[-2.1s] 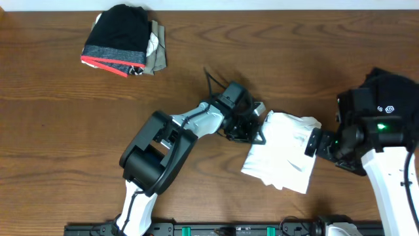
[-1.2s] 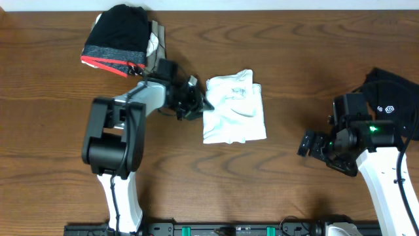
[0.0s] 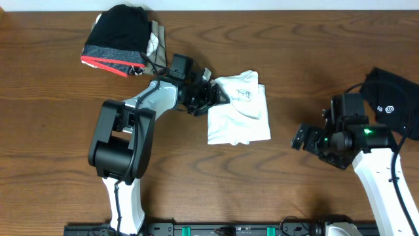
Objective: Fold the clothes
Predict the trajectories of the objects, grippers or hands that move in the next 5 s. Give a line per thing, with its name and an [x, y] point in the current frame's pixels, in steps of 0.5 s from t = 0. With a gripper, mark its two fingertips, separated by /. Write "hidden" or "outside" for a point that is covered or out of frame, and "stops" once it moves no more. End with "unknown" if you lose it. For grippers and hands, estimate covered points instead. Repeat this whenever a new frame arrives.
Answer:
folded white garment: [239, 109] [240, 110] [235, 79] [198, 37] [152, 20] [135, 22] [125, 23] [117, 25] [118, 30] stops
robot's left gripper: [216, 108]/[229, 102] [221, 107]/[222, 107] [220, 78]/[221, 77] [190, 18]/[191, 17] outside [116, 18]/[117, 17] [102, 28]/[102, 27] [96, 27]/[97, 26] [109, 56]/[126, 31] [92, 23]/[108, 9] outside
robot's right gripper: [292, 141]/[323, 155] [291, 146]/[321, 160] [291, 146]/[321, 160] [291, 149]/[321, 163] [291, 150]/[321, 164] [291, 151]/[321, 165] [291, 151]/[322, 165] [291, 151]/[322, 166] [291, 151]/[322, 166] [291, 149]/[321, 163] [291, 148]/[321, 162]

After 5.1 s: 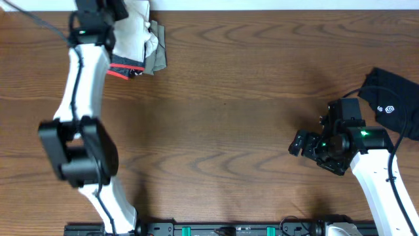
robot's left gripper: outside [122, 21]/[127, 20] outside [104, 19]/[108, 18] outside [120, 16]/[134, 13] outside [40, 25]/[94, 14] [103, 93]/[146, 99] [139, 115]/[170, 123] [145, 118]/[173, 120]
robot's right gripper: [290, 148]/[320, 162] [290, 149]/[320, 163] [290, 149]/[320, 163] [290, 151]/[320, 165] [290, 150]/[320, 164] [290, 151]/[320, 164] [290, 153]/[320, 166] [287, 145]/[318, 156] [311, 163]/[345, 170] [336, 174]/[373, 184] [360, 160]/[399, 176]

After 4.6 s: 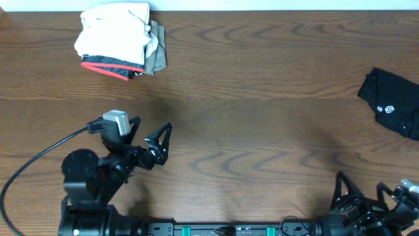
robot's right gripper: [342, 171]/[379, 183] [363, 157]/[403, 172] [364, 157]/[403, 172] [355, 169]/[395, 185] [332, 155]/[373, 163] [314, 143]/[355, 139] [304, 131]/[344, 122] [304, 128]/[345, 120] [303, 130]/[341, 123] [302, 133]/[339, 129] [303, 133]/[340, 129]

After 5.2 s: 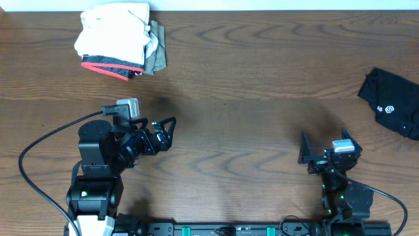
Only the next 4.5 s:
robot's left gripper: [148, 119]/[175, 118] [147, 122]/[174, 120] [142, 126]/[174, 137] [130, 127]/[165, 136] [113, 125]/[150, 127] [110, 129]/[145, 128] [110, 133]/[144, 131] stops

